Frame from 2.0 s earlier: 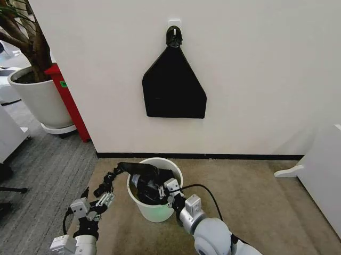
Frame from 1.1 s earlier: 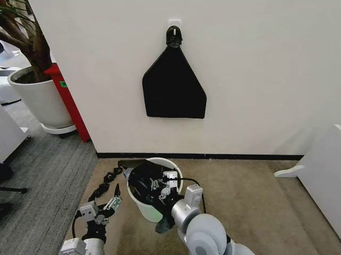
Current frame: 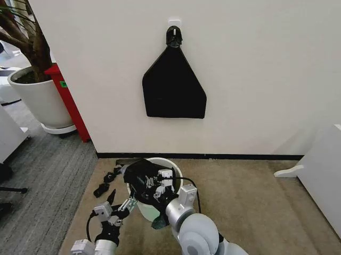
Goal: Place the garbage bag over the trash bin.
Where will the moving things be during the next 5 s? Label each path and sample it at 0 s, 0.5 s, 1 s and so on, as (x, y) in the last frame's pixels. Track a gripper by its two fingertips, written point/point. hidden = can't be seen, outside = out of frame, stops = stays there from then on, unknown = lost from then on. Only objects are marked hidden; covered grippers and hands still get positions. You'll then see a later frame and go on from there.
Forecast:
robot's left gripper: (115, 190)/(133, 185) (120, 191)/(136, 186) (124, 193)/(137, 189) (128, 194)/(133, 193) (131, 195)/(131, 195) (129, 186)/(129, 186) (121, 170)/(121, 170) (121, 173)/(121, 172) (121, 173)/(122, 173) (124, 175)/(124, 175) (125, 175)/(125, 175)
robot's right gripper: (145, 171)/(145, 171) (139, 178)/(139, 178) (136, 173)/(136, 173) (141, 163)/(141, 163) (149, 151)/(149, 151) (149, 164)/(149, 164) (152, 171)/(148, 173) (160, 155)/(144, 162) (149, 162)/(128, 177) (139, 168)/(121, 183) (135, 170)/(126, 177)

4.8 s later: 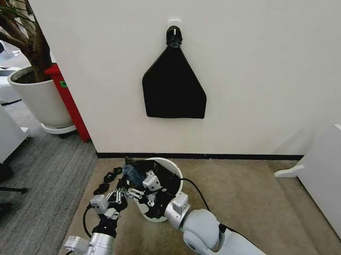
black garbage bag: (151, 185) (151, 185) (151, 185) (151, 181) (151, 179) (147, 180) (144, 183) (144, 183) (144, 178) (144, 175) (145, 172)
robot's left gripper: (125, 175)/(125, 175) (125, 174)/(125, 174) (125, 175)/(125, 175) (122, 177)/(129, 176) (121, 184)/(137, 182) (123, 184)/(140, 182) (126, 183)/(138, 182) (126, 182)/(128, 182) (117, 176)/(117, 176) (110, 174)/(110, 174) (110, 166)/(110, 166)
robot's right gripper: (137, 169)/(125, 179) (133, 172)/(130, 175) (132, 171)/(132, 171) (134, 162)/(134, 162) (135, 152)/(135, 152) (122, 168)/(122, 168) (110, 176)/(110, 176) (118, 167)/(118, 167) (135, 156)/(135, 156) (157, 147)/(157, 147) (147, 143)/(147, 143)

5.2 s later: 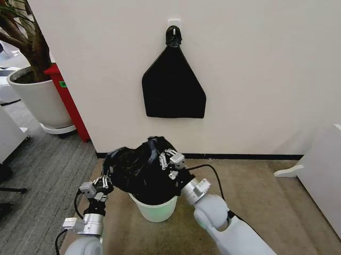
black garbage bag: (145, 171) (147, 177) (145, 184) (144, 190) (145, 194) (146, 197) (146, 197) (147, 195) (148, 193) (148, 193) (145, 193)
robot's left gripper: (108, 164)/(108, 164) (112, 173)/(112, 173) (111, 181)/(112, 181) (113, 191)/(113, 191) (113, 198)/(113, 198) (111, 198)/(111, 198) (109, 185)/(109, 185) (110, 188)/(110, 188) (111, 185)/(112, 185) (114, 178)/(120, 178) (108, 178)/(124, 181)
robot's right gripper: (155, 142)/(155, 142) (172, 158)/(172, 159) (173, 183)/(173, 183) (177, 196)/(177, 196) (179, 200)/(179, 200) (182, 199)/(182, 199) (186, 194)/(186, 194) (189, 195)/(189, 195) (188, 197)/(187, 197) (186, 196)/(184, 197) (189, 193)/(178, 200)

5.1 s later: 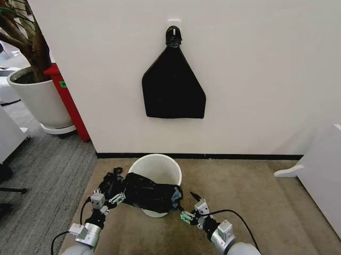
black garbage bag: (144, 193) (146, 195) (148, 196) (149, 197) (148, 197) (148, 197) (147, 198) (146, 198) (147, 192) (149, 183) (151, 185)
white trash bin: (155, 185) (155, 185) (155, 185) (155, 185) (155, 185) (155, 185) (155, 185) (156, 185) (159, 182) (166, 178) (170, 183)
robot's left gripper: (106, 179)/(125, 182) (104, 178)/(125, 180) (94, 169)/(116, 168) (76, 178)/(101, 170) (83, 184)/(107, 177) (81, 186)/(106, 178) (83, 187)/(108, 178) (83, 188)/(108, 180) (84, 188)/(109, 180) (86, 187)/(110, 180) (89, 185)/(114, 178)
robot's right gripper: (190, 193)/(177, 202) (188, 190)/(171, 204) (192, 159)/(173, 173) (173, 142)/(162, 159) (165, 148)/(158, 165) (156, 152)/(148, 168) (161, 159)/(157, 167) (165, 163)/(163, 165) (169, 163)/(168, 163) (189, 172)/(189, 172) (192, 189)/(192, 189)

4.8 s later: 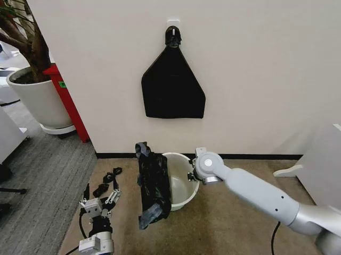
black garbage bag: (153, 185) (149, 185) (145, 176) (144, 176) (142, 176) (142, 176) (142, 175) (142, 176) (140, 176) (137, 176) (134, 176)
white trash bin: (172, 182) (167, 184) (163, 180) (163, 180) (163, 180) (163, 180) (163, 180) (163, 180) (161, 179) (158, 179) (156, 178)
robot's left gripper: (88, 185)/(113, 178) (90, 186)/(114, 180) (90, 186)/(114, 179) (91, 180)/(114, 175) (112, 161)/(127, 158) (124, 169)/(138, 166) (139, 165)/(149, 163) (134, 171)/(145, 169) (138, 173)/(145, 172) (140, 172)/(140, 172) (132, 170)/(132, 170)
robot's right gripper: (193, 182)/(193, 182) (191, 191)/(191, 191) (191, 175)/(185, 176) (193, 153)/(177, 156) (165, 136)/(145, 145) (164, 140)/(145, 150) (164, 144)/(145, 155) (167, 145)/(148, 156) (166, 147)/(147, 158) (162, 146)/(144, 158) (153, 147)/(133, 155)

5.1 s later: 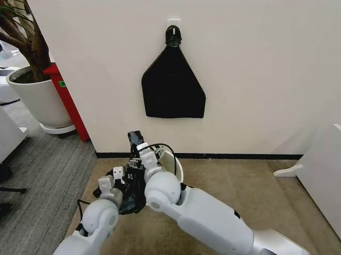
black garbage bag: (134, 176) (132, 174) (131, 172) (136, 169) (135, 169) (131, 171) (135, 168) (139, 163) (143, 159) (142, 157) (142, 154)
white trash bin: (155, 178) (151, 177) (148, 176) (146, 173) (145, 172) (142, 177) (143, 173) (143, 166) (142, 159) (142, 155) (141, 152)
small crumpled black wad: hidden hidden hidden hidden hidden hidden hidden hidden (167, 241) (167, 248) (167, 252)
robot's left gripper: (130, 171)/(131, 170) (125, 170)/(125, 170) (120, 170)/(120, 170) (119, 171)/(120, 171) (117, 173)/(117, 173) (118, 172)/(118, 172) (118, 173)/(118, 173) (114, 162)/(114, 162) (115, 162)/(115, 162) (119, 165)/(119, 165) (119, 164)/(119, 164)
robot's right gripper: (154, 146)/(134, 154) (152, 148)/(135, 159) (167, 143)/(151, 153) (181, 137)/(164, 147) (181, 139)/(164, 148) (161, 142)/(142, 152) (183, 132)/(165, 141) (197, 141)/(179, 150) (196, 153)/(179, 162) (195, 164)/(179, 173) (196, 173)/(179, 182)

